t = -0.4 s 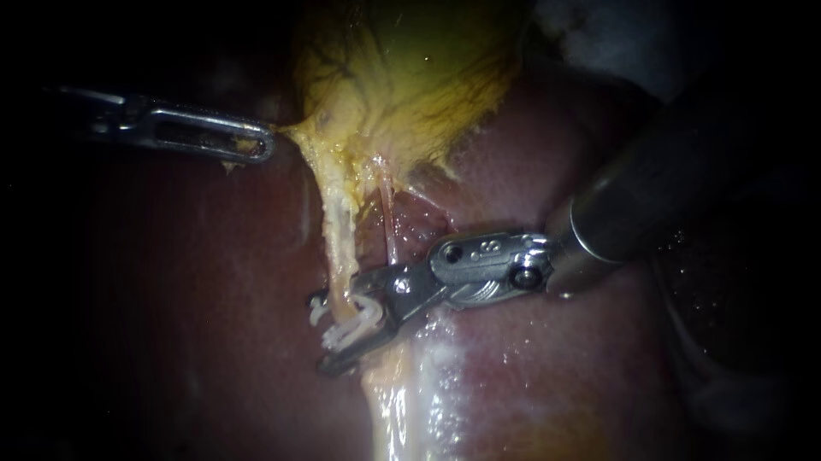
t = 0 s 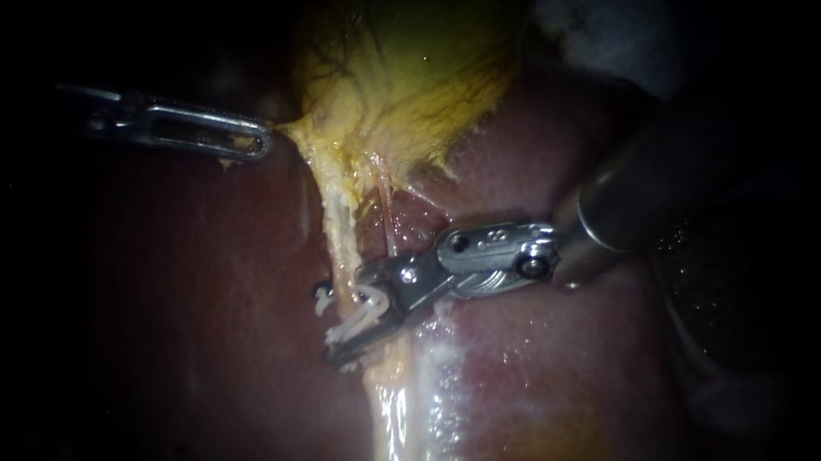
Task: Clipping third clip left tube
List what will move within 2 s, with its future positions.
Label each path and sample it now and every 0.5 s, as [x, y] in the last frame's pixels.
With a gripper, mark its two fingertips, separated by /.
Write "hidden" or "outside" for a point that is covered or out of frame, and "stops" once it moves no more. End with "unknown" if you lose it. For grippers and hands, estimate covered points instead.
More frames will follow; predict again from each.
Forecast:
white surgical clip: [353, 309] [345, 256] [325, 250] [317, 255] [310, 260]
right gripper: [317, 291]/[328, 360] [304, 230]/[313, 284] [286, 242]/[283, 271] [276, 253]/[275, 274] [268, 262]/[268, 275]

